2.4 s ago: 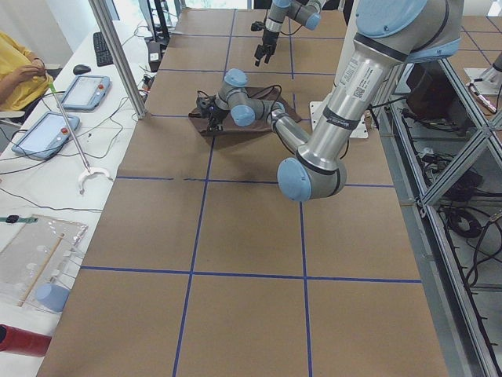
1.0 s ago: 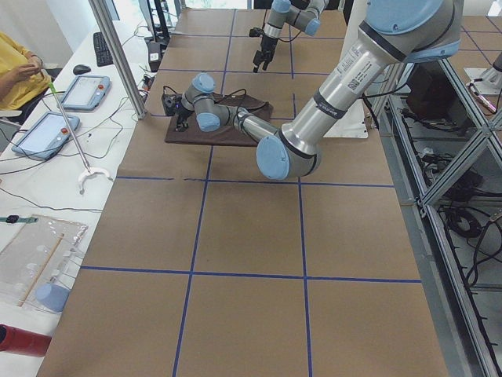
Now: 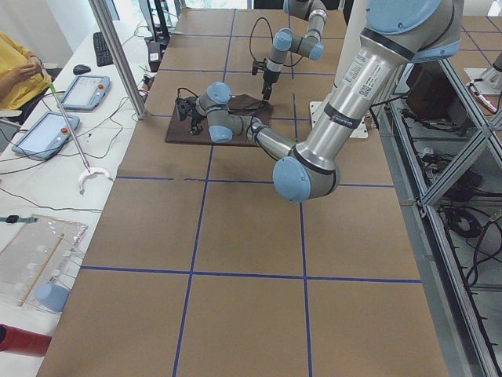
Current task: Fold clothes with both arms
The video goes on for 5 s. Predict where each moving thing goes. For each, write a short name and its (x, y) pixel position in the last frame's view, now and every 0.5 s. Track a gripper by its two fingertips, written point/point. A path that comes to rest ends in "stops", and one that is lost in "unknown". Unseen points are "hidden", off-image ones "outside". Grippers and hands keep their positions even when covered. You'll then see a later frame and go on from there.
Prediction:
robot's right gripper: (263, 104)/(264, 94) (267, 108)/(264, 97) (266, 103)/(262, 92) (266, 94)/(261, 82) (262, 98)/(265, 89) (263, 101)/(268, 97) (261, 101)/(267, 98) (259, 103)/(267, 98) (261, 105)/(267, 100) stops

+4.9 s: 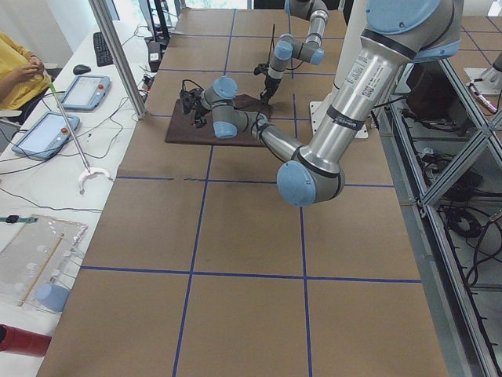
dark brown T-shirt: (220, 121) (222, 120) (224, 120) (226, 119) (229, 117) (230, 117) (230, 117) (230, 117) (230, 117) (231, 117) (234, 115)
robot's left gripper: (192, 123)/(189, 103) (192, 123)/(189, 103) (197, 121)/(193, 101) (226, 122)/(218, 104) (261, 133)/(252, 117) (275, 143)/(266, 130) (278, 144)/(271, 134) (279, 145)/(273, 136) (277, 144)/(275, 140) (277, 140)/(276, 140) (282, 117)/(282, 117)
robot's right gripper: (263, 105)/(266, 103) (266, 105)/(266, 104) (269, 101)/(270, 101) (272, 95)/(272, 95) (272, 95)/(273, 94) (272, 95)/(273, 94) (272, 95)/(273, 95) (273, 95)/(273, 95) (273, 95)/(273, 94) (273, 95)/(273, 94) (278, 88)/(278, 87)

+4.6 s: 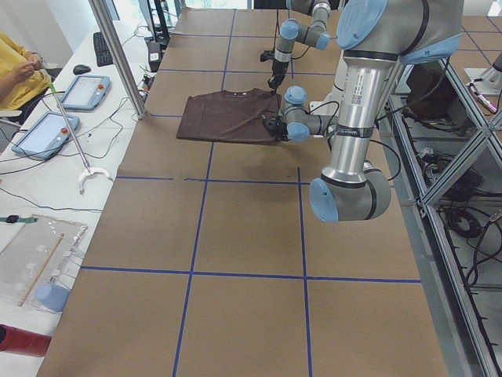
dark brown T-shirt: (231, 117) (236, 114) (238, 112) (233, 113) (228, 113) (226, 114) (221, 115) stops
robot's left gripper: (277, 137)/(277, 136) (284, 111)/(284, 111) (283, 101)/(283, 101) (258, 100)/(258, 100) (237, 105)/(236, 105) (218, 112)/(218, 111) (196, 133)/(193, 126) (196, 131)/(192, 114) (207, 126)/(204, 108) (224, 115)/(224, 112) (221, 124)/(221, 124)
robot's right gripper: (273, 94)/(273, 94) (281, 85)/(281, 85) (276, 79)/(277, 79) (252, 76)/(252, 76) (234, 77)/(235, 77) (222, 82)/(223, 82) (195, 87)/(200, 84) (187, 70)/(197, 64) (193, 66)/(201, 60) (201, 73)/(208, 67) (203, 75)/(211, 69)

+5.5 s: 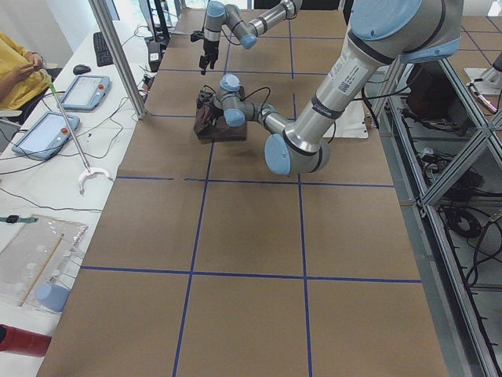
robot's left gripper: (199, 122)/(199, 122) (169, 123)/(169, 123) (174, 116)/(174, 116) (182, 123)/(182, 123) (184, 124)/(184, 124) (184, 126)/(184, 126) (187, 134)/(187, 134) (184, 161)/(184, 161) (202, 175)/(203, 174) (221, 209)/(231, 191) (244, 250)/(254, 224)
robot's right gripper: (205, 75)/(212, 70) (207, 77)/(215, 71) (218, 88)/(226, 84) (226, 101)/(228, 100) (209, 103)/(209, 103) (186, 84)/(186, 84) (177, 54)/(177, 54) (194, 20)/(194, 20) (221, 6)/(221, 6) (232, 9)/(232, 7) (240, 3)/outside

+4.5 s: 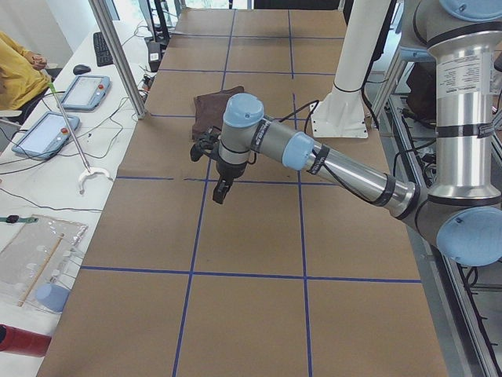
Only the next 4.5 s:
robot's left gripper: (221, 208)/(231, 190) (244, 249)/(254, 224) (253, 263)/(261, 237) (249, 257)/(258, 231) (250, 258)/(259, 232) (250, 258)/(259, 232) (248, 256)/(258, 230) (247, 255)/(256, 229) (243, 254)/(253, 228) (242, 252)/(252, 227)
robot's right gripper: (232, 9)/(232, 7) (239, 3)/outside outside (250, 2)/outside stops

